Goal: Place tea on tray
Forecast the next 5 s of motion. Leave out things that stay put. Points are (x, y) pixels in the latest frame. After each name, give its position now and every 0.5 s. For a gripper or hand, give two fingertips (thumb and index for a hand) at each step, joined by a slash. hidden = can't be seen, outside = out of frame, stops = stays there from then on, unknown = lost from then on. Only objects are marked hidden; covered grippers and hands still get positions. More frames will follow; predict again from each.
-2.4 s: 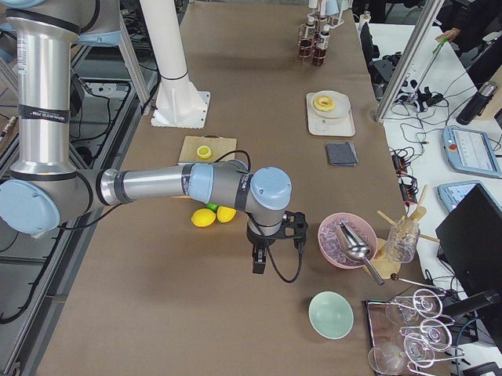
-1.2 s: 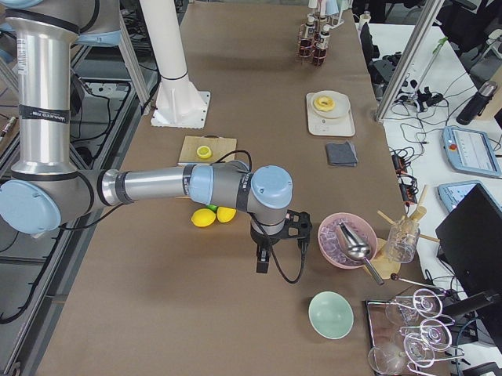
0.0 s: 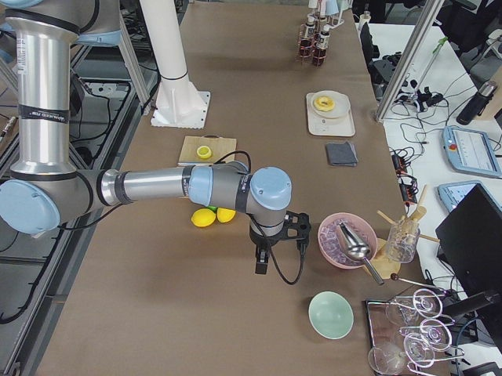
robot's left gripper: outside outside outside outside outside outside/(274, 3) (282, 12)/(281, 18) (294, 20)/(293, 27) (301, 16)/(299, 24) (307, 16)/(306, 24) (311, 19)/(309, 27)

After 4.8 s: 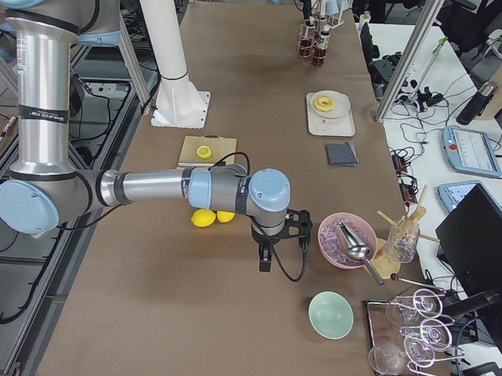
dark tea bottle with white cap: (307, 38) (307, 38) (308, 35) (308, 30) (307, 23) (306, 17) (296, 23) (282, 35) (276, 52) (271, 68) (266, 85)
robot's left gripper: (310, 18)/(308, 26) (312, 21)/(310, 27) (313, 20)/(312, 23) (314, 16)/(313, 19) (314, 7)/(313, 10) outside outside (289, 13)/(289, 15) (281, 29)/(281, 33) (273, 50)/(273, 54) (269, 69)/(269, 73)

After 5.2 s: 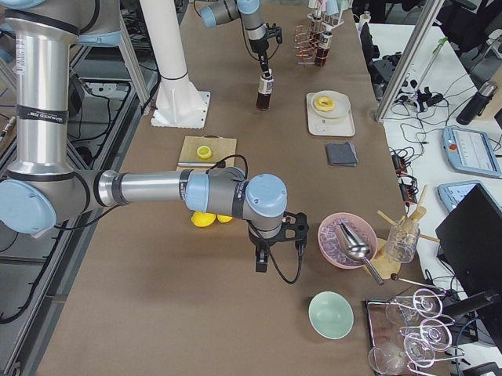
robot's left gripper: (268, 72)/(268, 77) (266, 77)/(266, 81) (266, 74)/(266, 83) (265, 63)/(264, 72) (280, 41)/(276, 51) (293, 36)/(287, 45) (299, 35)/(295, 44) (292, 22)/(290, 28) (289, 3)/(286, 7) outside/(280, 1) outside
robot's right gripper: (264, 235)/(262, 265) (264, 235)/(262, 265) (264, 235)/(262, 265) (264, 234)/(262, 263) (265, 232)/(264, 261) (272, 226)/(270, 254) (280, 217)/(279, 245) (282, 205)/(282, 232) (282, 193)/(282, 219) (282, 178)/(284, 202) (281, 134)/(281, 154)

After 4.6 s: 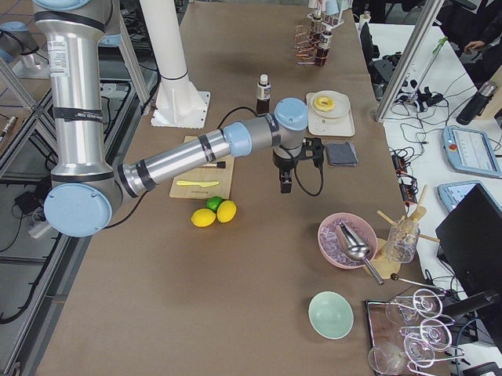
dark tea bottle with white cap: (264, 96) (264, 96) (264, 96) (264, 96) (264, 96) (264, 96) (264, 96) (263, 96) (263, 95) (270, 91) (292, 90)
person's hand: (471, 51)/(465, 52) (469, 60)/(464, 58) (467, 68)/(463, 64) outside outside outside outside outside outside outside outside
robot's right gripper: (282, 166)/(284, 189) (279, 122)/(279, 141) (269, 88)/(266, 104) (259, 69)/(257, 83) (259, 68)/(256, 81) (263, 69)/(261, 81) (265, 73)/(263, 84) (266, 76)/(265, 86) (267, 79)/(266, 83) (271, 74)/(270, 78) (306, 71)/(305, 75)

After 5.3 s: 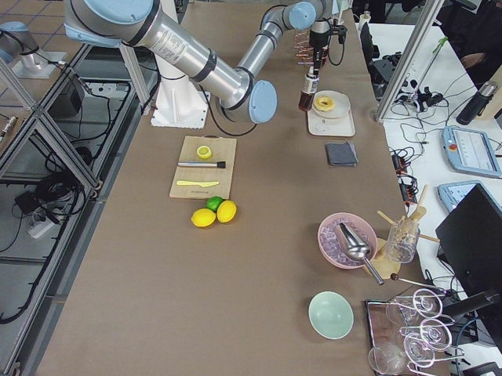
dark tea bottle with white cap: (309, 90) (322, 99) (335, 109) (336, 111) stops
person's hand: (466, 65)/(461, 61) outside outside (481, 66)/(474, 69) (467, 55)/(457, 62) (454, 44)/(440, 55) (449, 43)/(435, 53) (448, 46)/(435, 54) (447, 49)/(435, 54) (448, 46)/(437, 49) (448, 43)/(438, 47)
robot's right gripper: (325, 74)/(325, 78) (340, 83)/(340, 87) (344, 90)/(345, 94) (345, 93)/(345, 97) (344, 97)/(345, 101) (343, 90)/(344, 99) (337, 81)/(339, 94) (312, 99)/(313, 112) (274, 140)/(278, 153) (276, 192)/(285, 212) (288, 232)/(295, 258)

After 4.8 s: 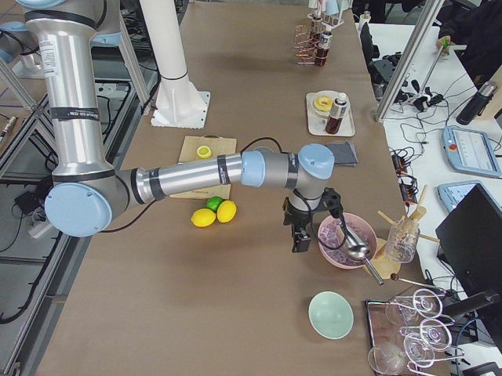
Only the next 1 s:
robot's right gripper: (285, 217)/(294, 241) (285, 241)/(291, 269) (283, 244)/(289, 272)

